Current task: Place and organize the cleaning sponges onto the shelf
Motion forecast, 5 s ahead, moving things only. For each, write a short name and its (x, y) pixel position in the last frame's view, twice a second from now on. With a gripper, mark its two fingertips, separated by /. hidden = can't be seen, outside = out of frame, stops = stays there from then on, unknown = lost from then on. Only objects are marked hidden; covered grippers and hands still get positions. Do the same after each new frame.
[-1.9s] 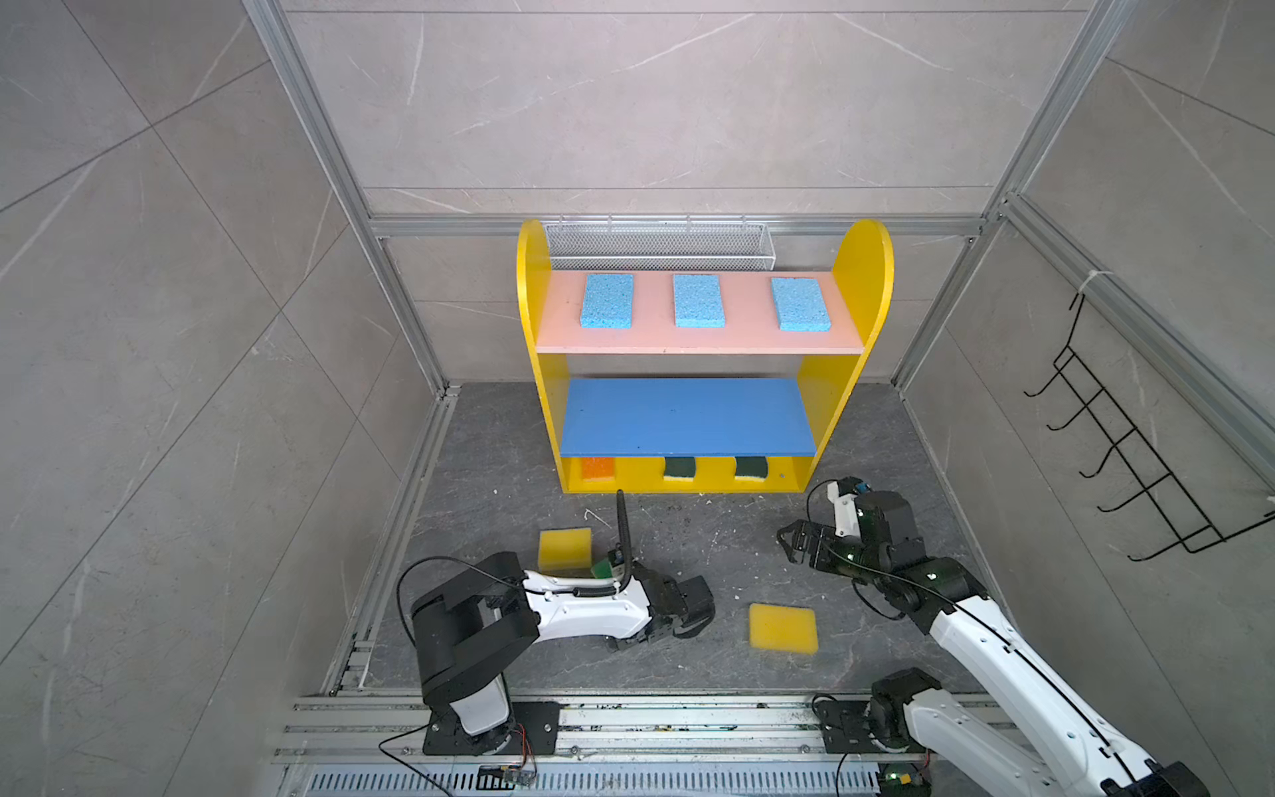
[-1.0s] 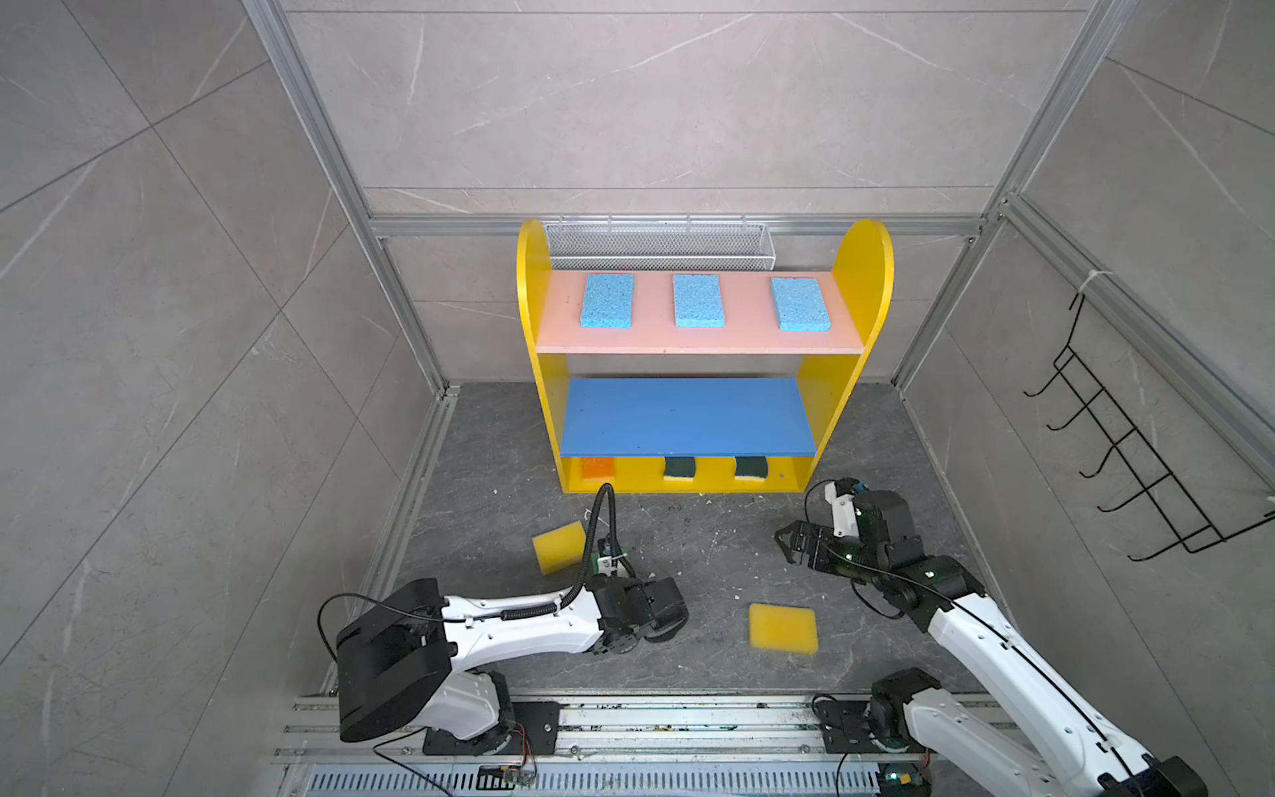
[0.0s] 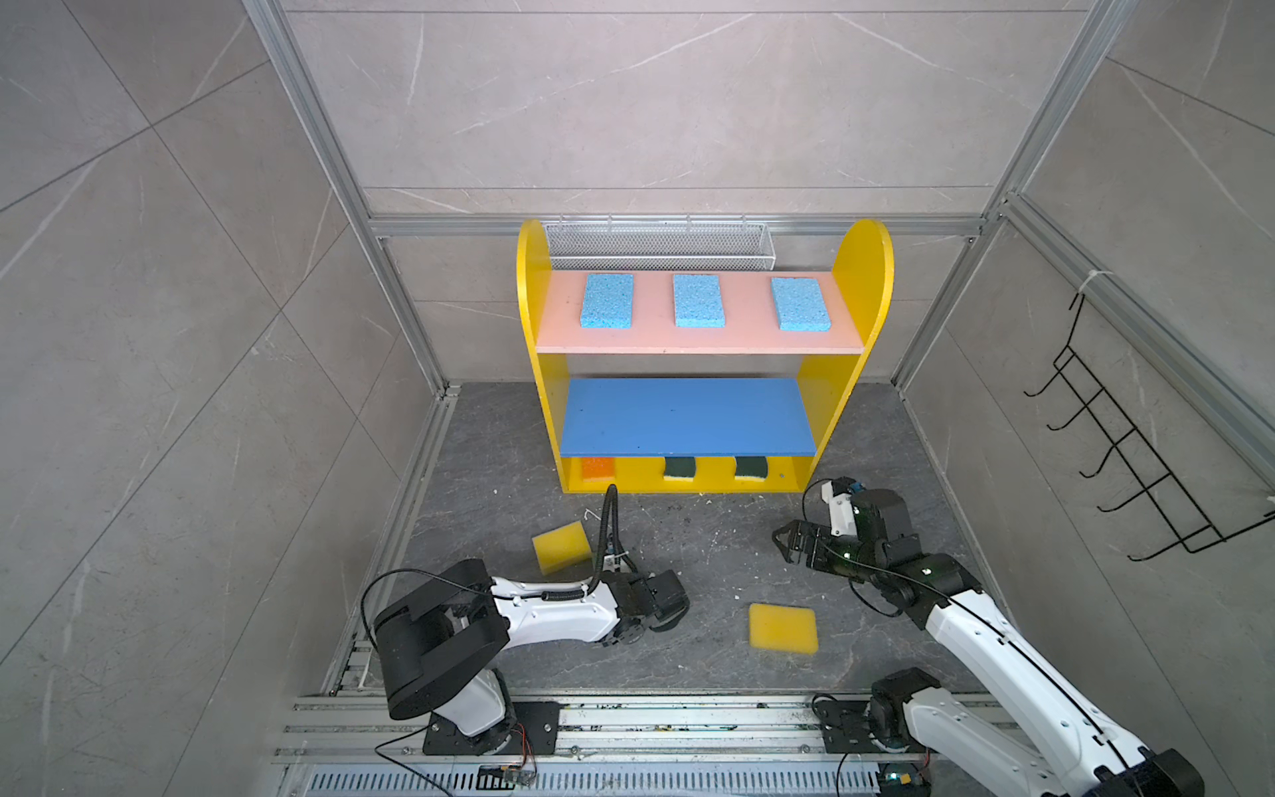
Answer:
green and yellow sponge: (616, 570) (616, 570) (629, 540) (615, 471) (610, 431) (598, 410) stops
left gripper: (600, 582)/(640, 580) (598, 582)/(635, 582) (609, 556)/(647, 556) (595, 486)/(633, 486) (590, 445)/(628, 445) (578, 424)/(616, 424) (582, 420)/(618, 420) (583, 419)/(620, 419) (582, 420)/(620, 420) stops

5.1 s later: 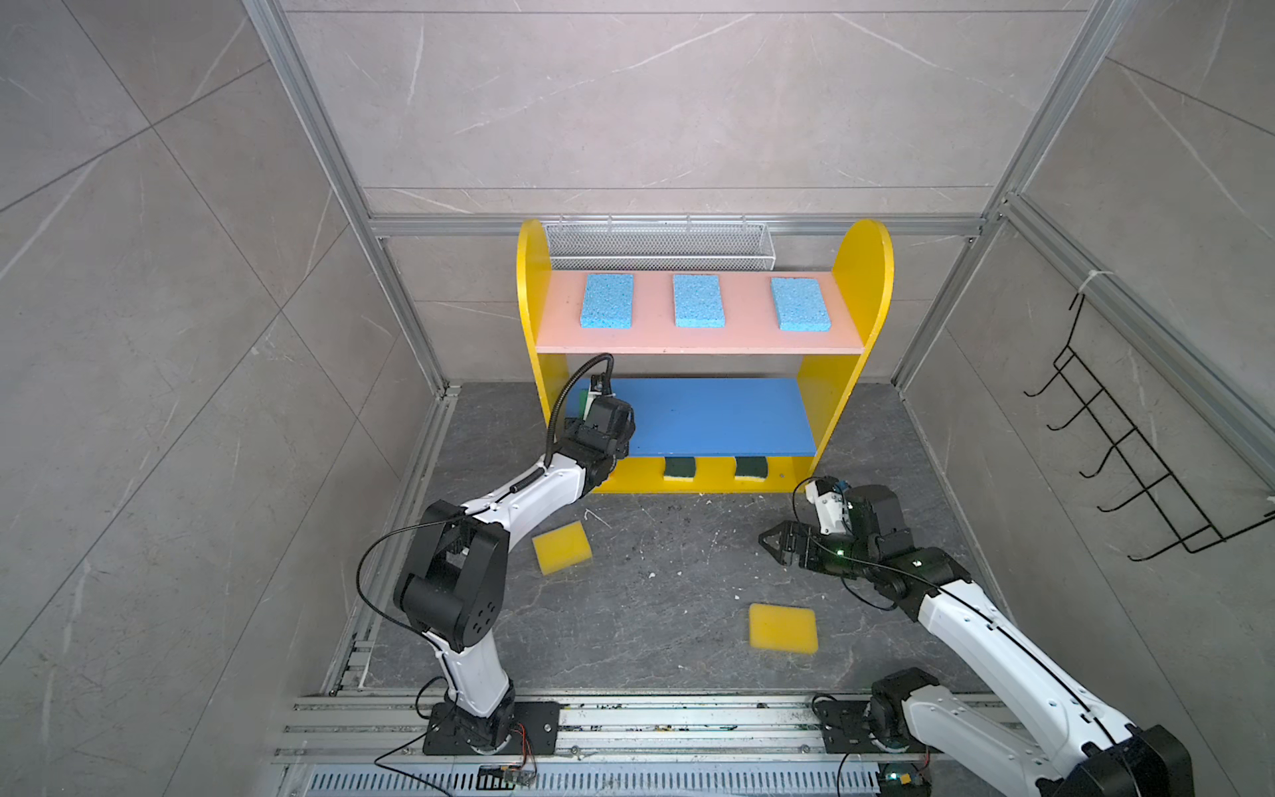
left gripper: (572, 420)/(622, 420) (565, 428)/(615, 428) (556, 442)/(612, 443) (543, 468)/(608, 470) (531, 489)/(595, 490) (546, 466)/(606, 467) (561, 443)/(617, 443) (570, 428)/(624, 428) (572, 421)/(623, 421) stops

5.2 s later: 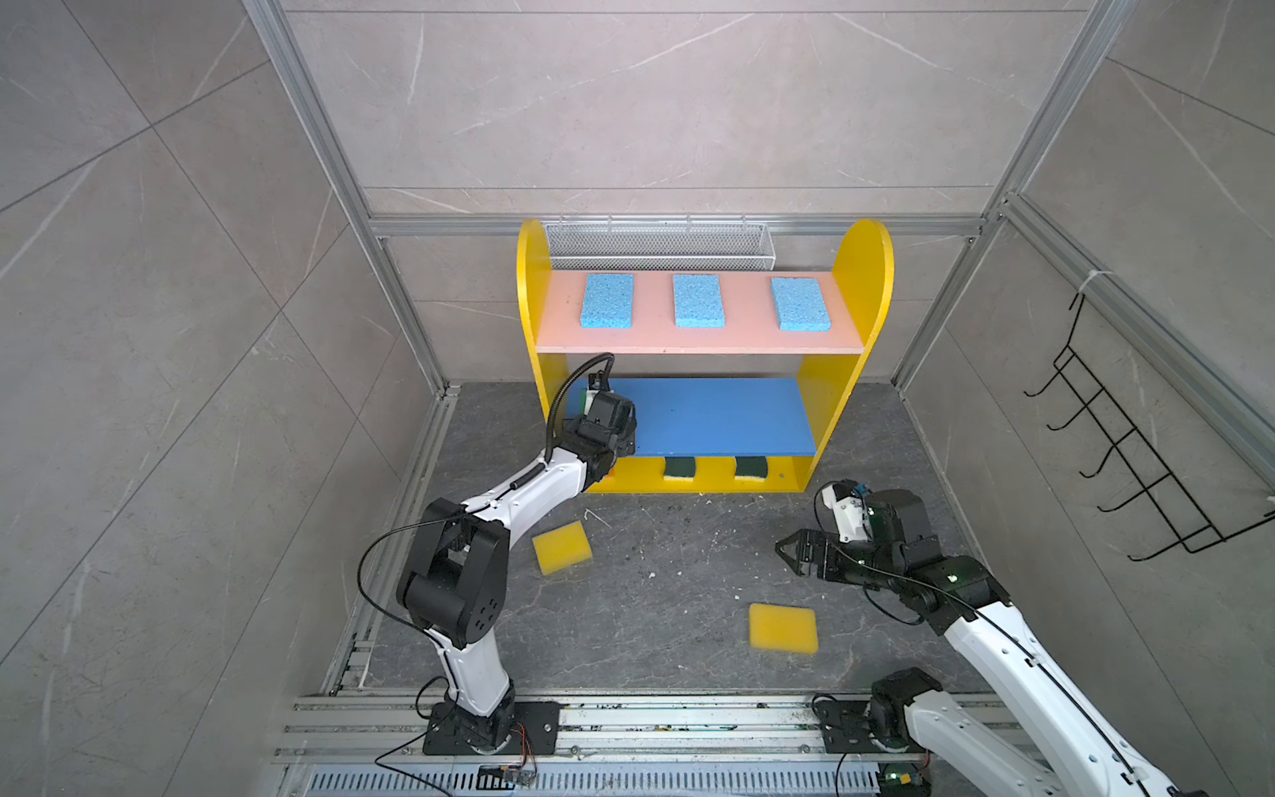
yellow sponge: (783, 628) (783, 628) (783, 628) (783, 628) (783, 628) (774, 626) (753, 621) (696, 594) (689, 590) stops
left gripper: (572, 418)/(624, 418) (553, 451)/(619, 452) (523, 488)/(602, 490) (505, 537)/(577, 539) (514, 546)/(579, 554) (519, 547)/(582, 558) (513, 549)/(577, 560) (506, 556)/(572, 564) stops
right gripper: (775, 546)/(797, 572) (776, 546)/(799, 573) (778, 547)/(802, 576) (785, 564)/(808, 592) (795, 600)/(816, 622) (788, 617)/(801, 639) (756, 599)/(751, 633) (697, 575)/(686, 610) (694, 583)/(704, 619) stops

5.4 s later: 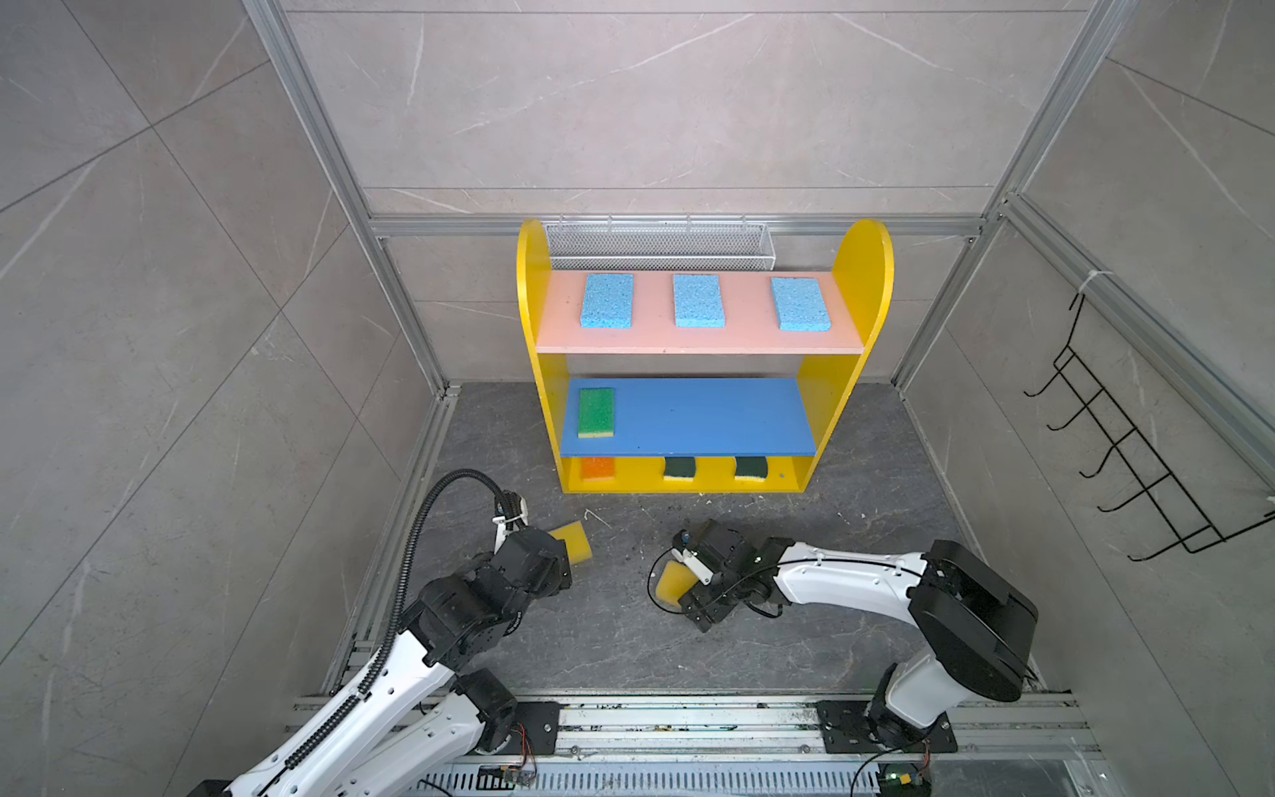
yellow sponge: (685, 588) (673, 592) (663, 590) (677, 554) (716, 470) (752, 424) (757, 408) stops
left gripper: (500, 560)/(566, 568) (492, 566)/(558, 572) (482, 570)/(550, 576) (493, 565)/(558, 571) (499, 553)/(568, 561) (499, 541)/(576, 546) (496, 533)/(576, 537) stops
right gripper: (687, 570)/(689, 618) (685, 576)/(673, 622) (679, 576)/(659, 616) (696, 546)/(674, 581) (740, 475)/(710, 497) (772, 430)/(739, 443) (777, 414)/(741, 424) stops

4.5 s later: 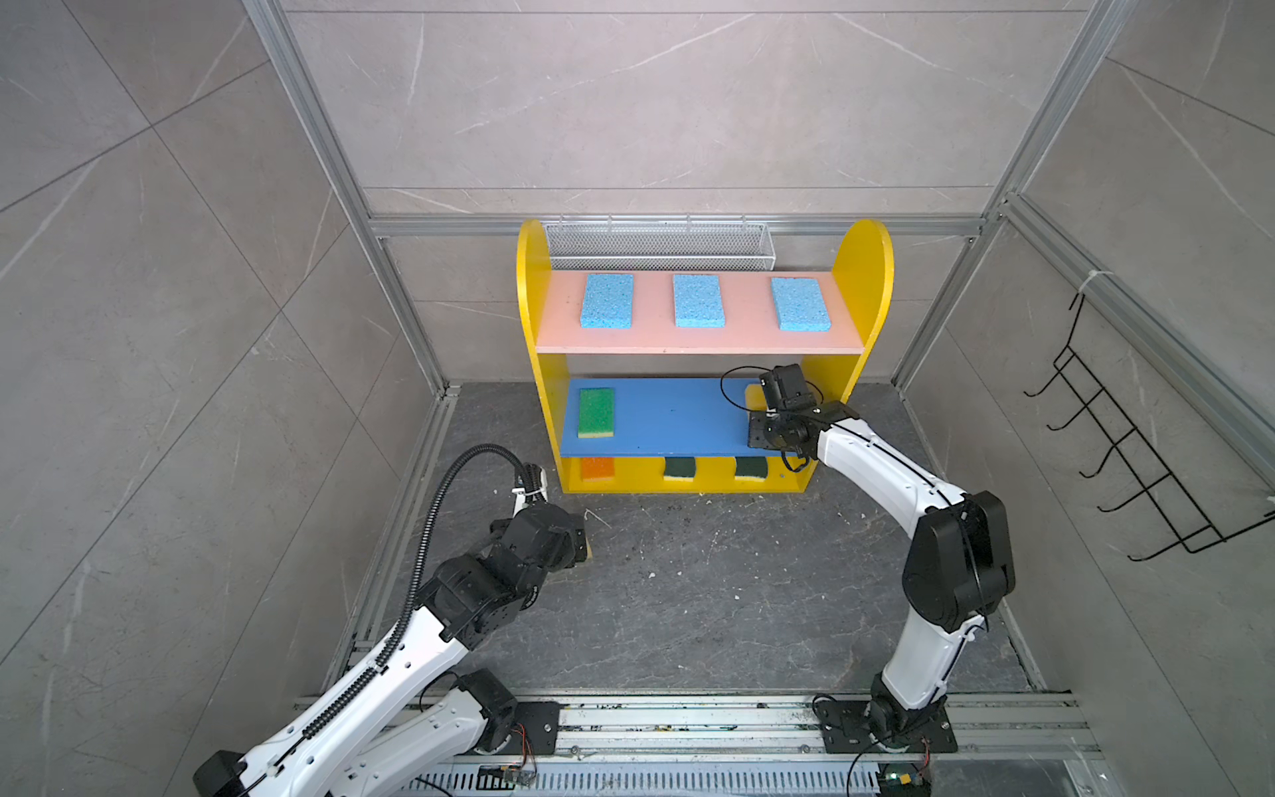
left gripper: (498, 526)/(580, 528) (495, 528)/(577, 530) (494, 528)/(576, 530) (493, 528)/(574, 530) (491, 526)/(574, 529) (485, 529)/(569, 533) (487, 530)/(570, 535) (496, 527)/(576, 532) (493, 527)/(575, 532) (508, 532)/(567, 540) (515, 530)/(551, 538)
right gripper: (787, 412)/(749, 418) (785, 414)/(747, 420) (782, 416)/(744, 422) (781, 416)/(742, 421) (782, 414)/(746, 418) (781, 416)/(747, 420) (778, 414)/(744, 418) (775, 406)/(743, 410) (784, 408)/(751, 412) (800, 448)/(771, 456) (807, 494)/(785, 508)

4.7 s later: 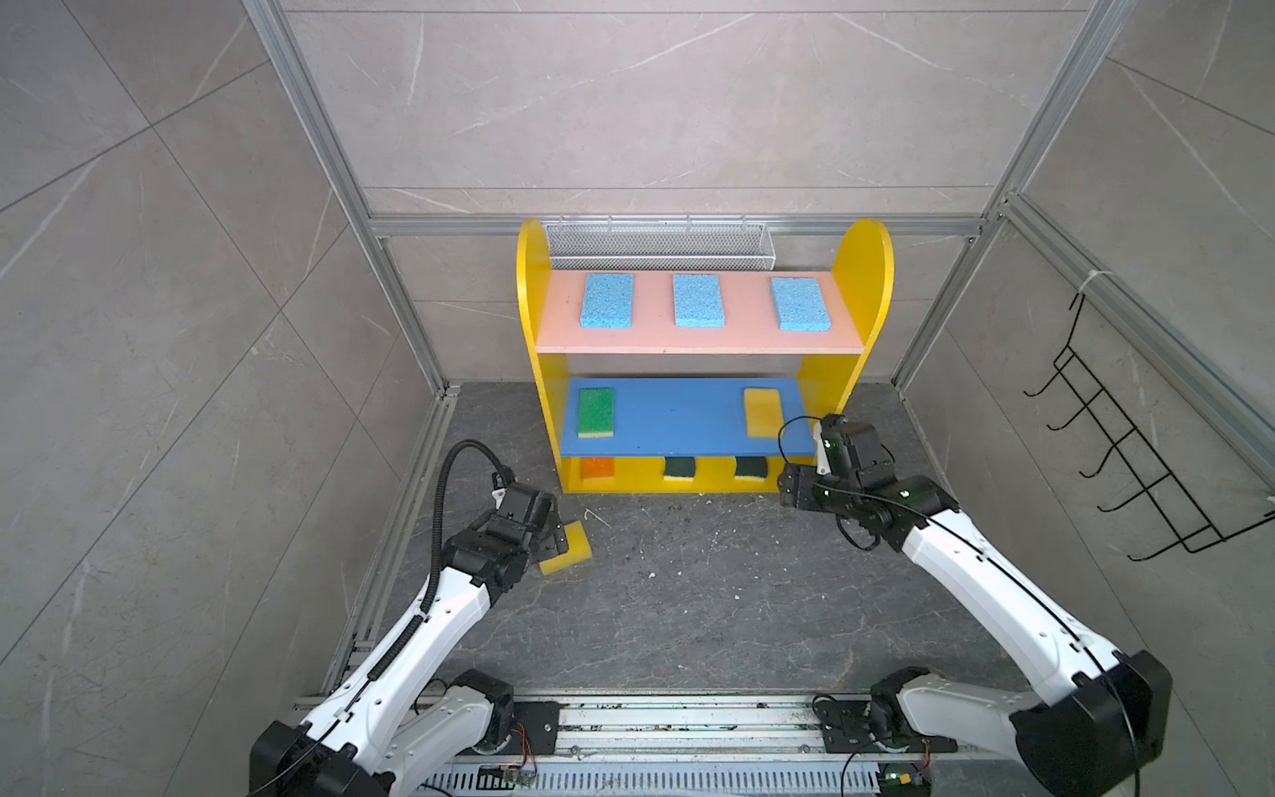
yellow sponge: (562, 548) (562, 548) (571, 555) (580, 561) (588, 564) (588, 566) (588, 573) (587, 584) (586, 586) (588, 585) hidden
left gripper: (520, 534)/(562, 546) (512, 528)/(544, 532) (529, 540)/(557, 544) (546, 552)/(573, 554) (564, 559)/(593, 555) (566, 553)/(602, 552) (574, 563)/(615, 563) (581, 588)/(628, 588) (569, 588)/(621, 588) stops
right gripper: (807, 472)/(781, 484) (807, 508)/(787, 524) (806, 511)/(788, 528) (805, 516)/(791, 534) (807, 523)/(798, 543) (808, 527)/(805, 550) (809, 533)/(813, 559) (809, 541)/(819, 571) (802, 541)/(814, 571) (796, 540)/(808, 568) (794, 537)/(806, 565)

